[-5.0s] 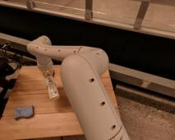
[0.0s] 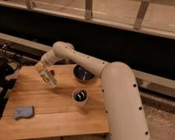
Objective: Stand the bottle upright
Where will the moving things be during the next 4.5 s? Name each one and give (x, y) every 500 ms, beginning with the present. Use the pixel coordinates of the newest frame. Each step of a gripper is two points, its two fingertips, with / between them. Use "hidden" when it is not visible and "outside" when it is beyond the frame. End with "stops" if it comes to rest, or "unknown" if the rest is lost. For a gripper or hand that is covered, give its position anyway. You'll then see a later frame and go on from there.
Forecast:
clear plastic bottle with white label: (47, 77) (47, 77) (46, 76) (46, 76) (45, 76) (45, 76) (44, 76) (42, 76) (42, 76) (42, 78)
robot's right gripper: (35, 68)/(36, 67) (35, 68)/(36, 67) (35, 68)/(36, 67) (36, 65)/(37, 64) (35, 68)/(38, 62) (37, 66)/(37, 64) (36, 66)/(37, 65) (34, 68)/(36, 63) (35, 72)/(38, 60) (36, 73)/(38, 61)

